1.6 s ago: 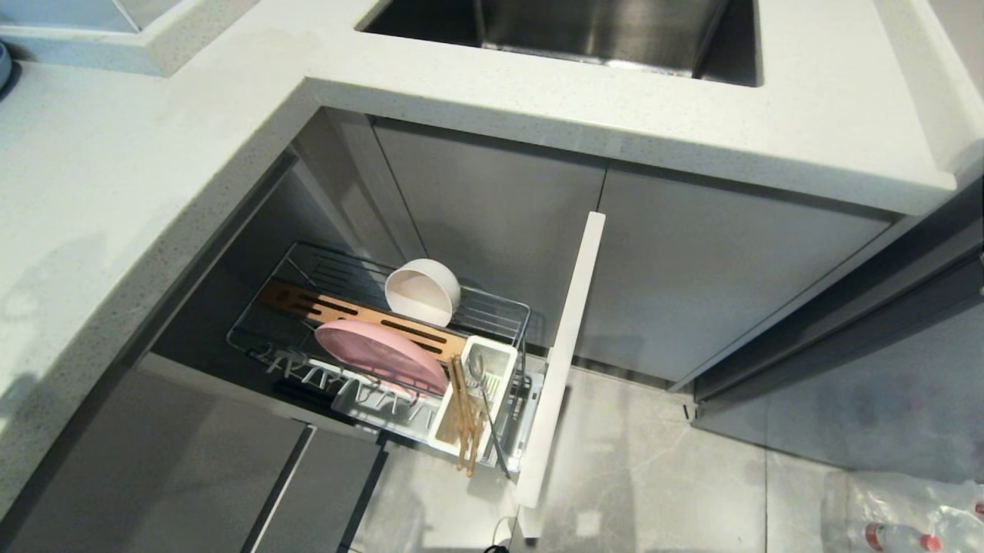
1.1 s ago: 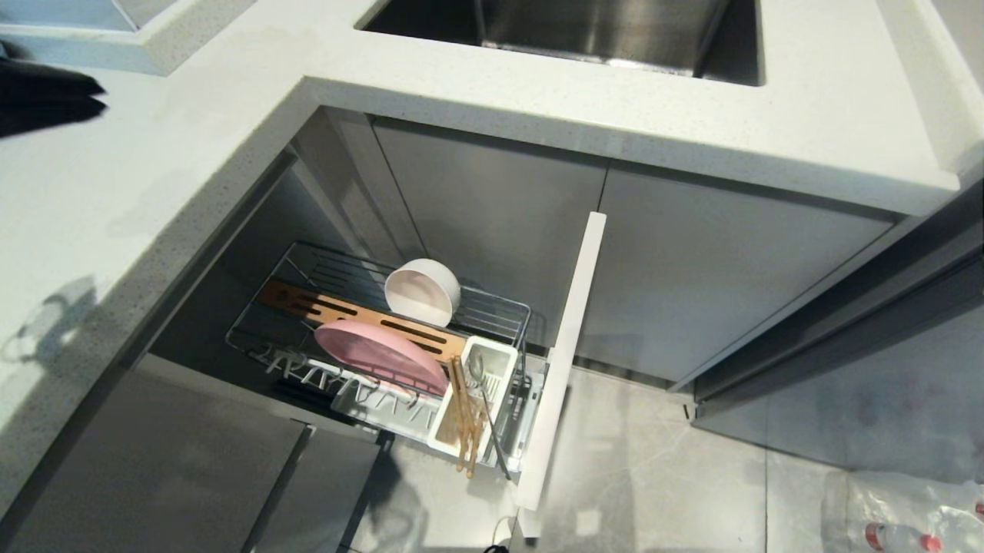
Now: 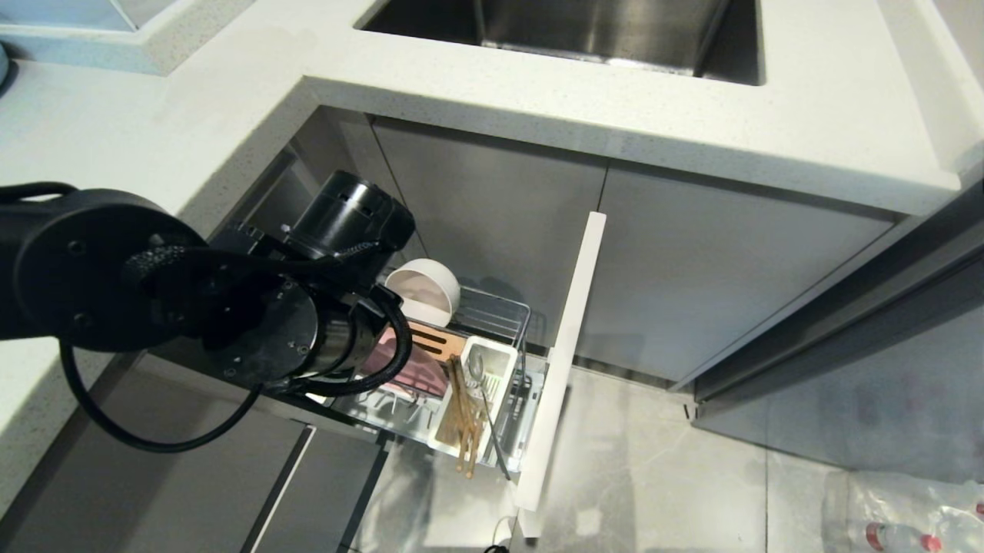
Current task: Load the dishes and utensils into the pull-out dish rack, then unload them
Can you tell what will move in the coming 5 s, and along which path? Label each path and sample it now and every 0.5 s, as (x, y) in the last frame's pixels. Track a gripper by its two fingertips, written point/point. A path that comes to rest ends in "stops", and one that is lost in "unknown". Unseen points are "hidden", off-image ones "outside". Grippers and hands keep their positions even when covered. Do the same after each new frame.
pink plate: (381, 356) (381, 356) (381, 356) (381, 356) (381, 358) (378, 355) (370, 341) (347, 310) (149, 118) hidden hidden
robot's left gripper: (359, 351)/(381, 321) (354, 365)/(393, 307) (361, 369)/(399, 303) (364, 369)/(399, 307) (380, 341)/(385, 332) (375, 340)/(380, 331) (365, 311)/(371, 300) (361, 271)/(368, 260) (90, 10)/outside outside outside

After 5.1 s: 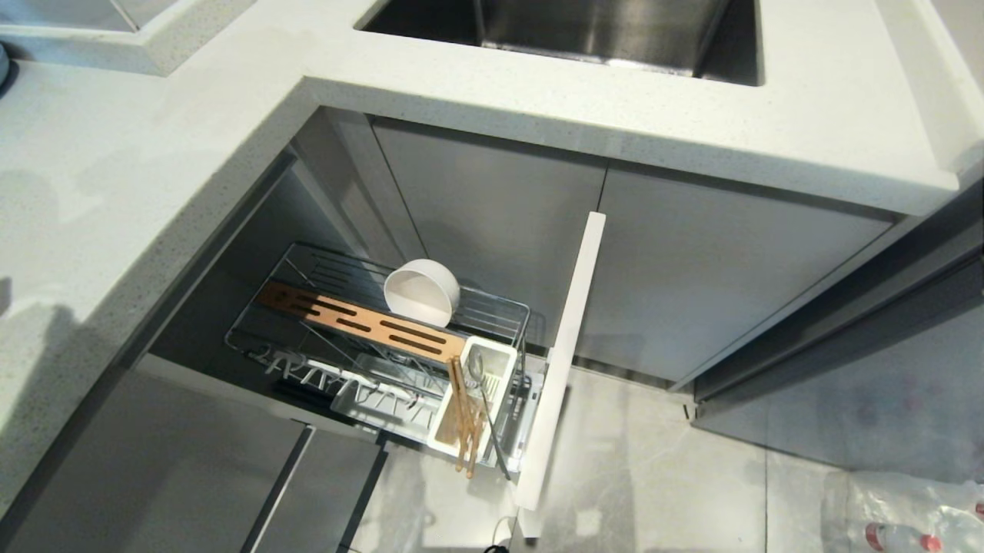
pink plate: hidden hidden hidden hidden (0, 312) (0, 310) (0, 302) (2, 287) stops
robot's left gripper: outside outside outside outside outside outside outside/(18, 282) outside/(52, 231) outside outside (232, 142)/(234, 140)

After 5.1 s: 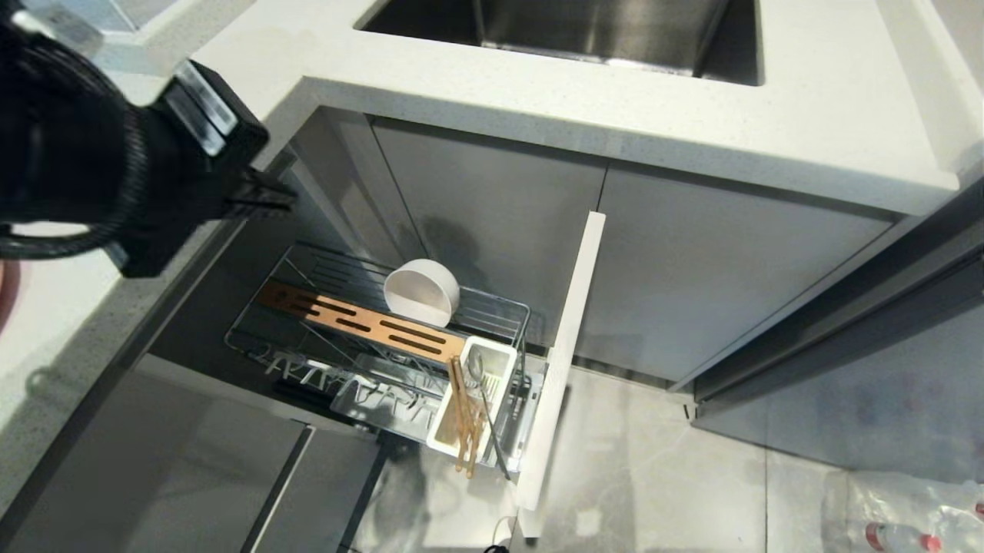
white bowl: (421, 292) (421, 292) (421, 292) (421, 292) (421, 292) (421, 292) (419, 292) (410, 286) (391, 266) (336, 197) (22, 83)
robot's left gripper: (281, 191)/(283, 189) (381, 259)/(383, 258) (402, 289)/(427, 270) (414, 291)/(458, 256) (418, 287)/(466, 247) (416, 288)/(465, 249) (426, 284)/(456, 260) (438, 271)/(443, 267) (431, 230)/(432, 228) (386, 150)/(387, 147) outside

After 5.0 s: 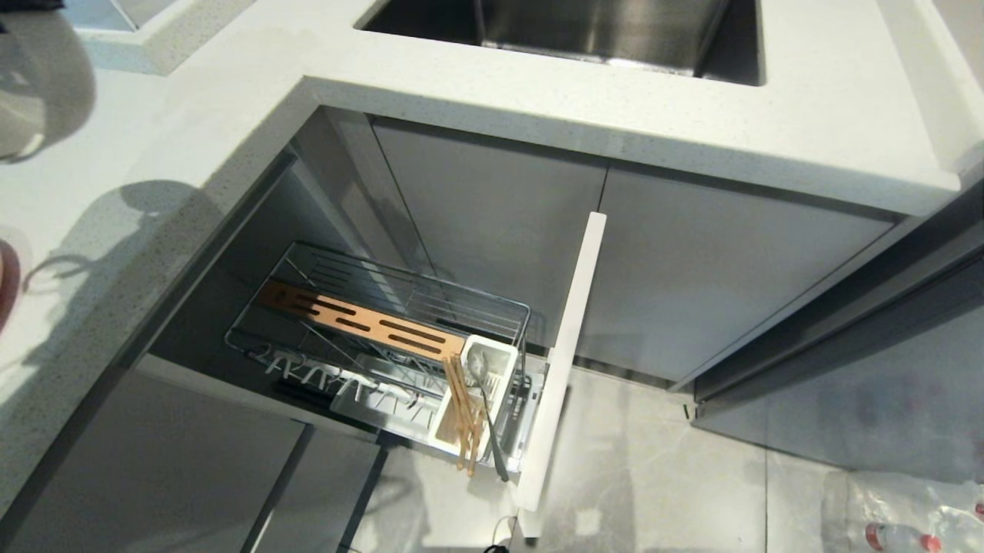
robot's left gripper: outside outside outside outside outside outside outside outside outside outside (339, 249)/(341, 248)

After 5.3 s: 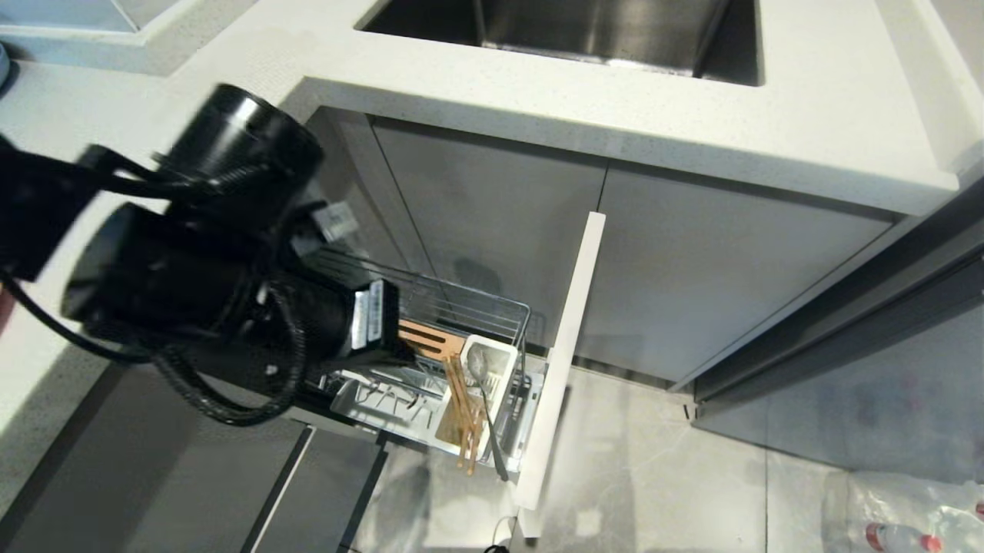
wooden chopstick: (464, 415) (464, 415) (464, 415) (464, 415) (464, 415) (464, 415) (464, 415) (464, 418) (461, 412) (457, 407) (447, 398)
robot's left gripper: (406, 353)/(408, 353) (434, 434)/(464, 428) (436, 451)/(496, 432) (436, 466)/(505, 441) (441, 474)/(513, 443) (442, 473)/(514, 440) (465, 462)/(491, 450) (476, 458)/(479, 456) (474, 444)/(477, 442) (472, 431)/(476, 429) (460, 409)/(464, 407)

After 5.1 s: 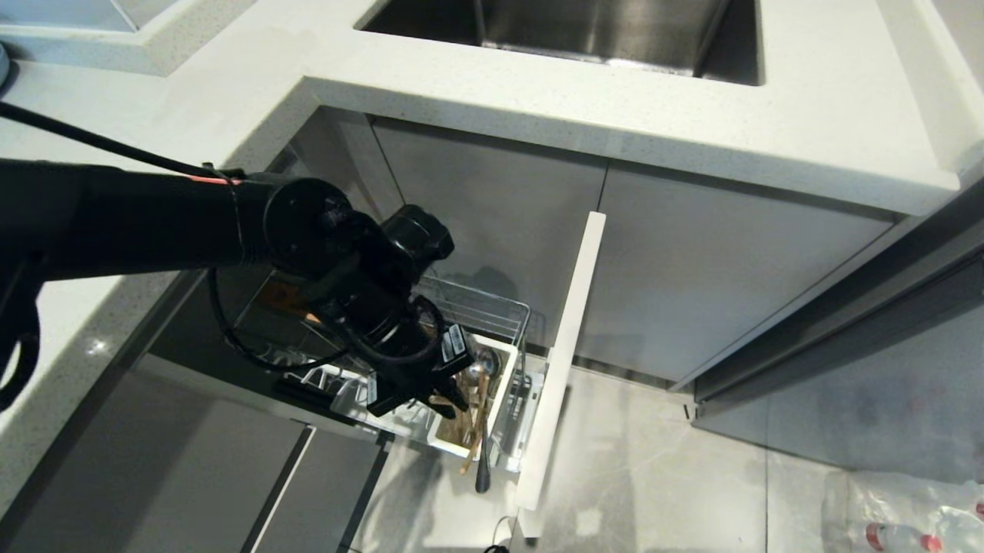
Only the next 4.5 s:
wooden chopstick: (446, 396) (440, 393) (427, 387) (408, 383) (370, 372) (263, 283) (151, 151) hidden hidden hidden
robot's left gripper: (459, 407)/(463, 405) (451, 397)/(455, 394) (442, 382)/(446, 380) (412, 384)/(417, 381) (386, 379)/(392, 377) (293, 295)/(299, 291) (18, 93)/(19, 85) outside outside outside

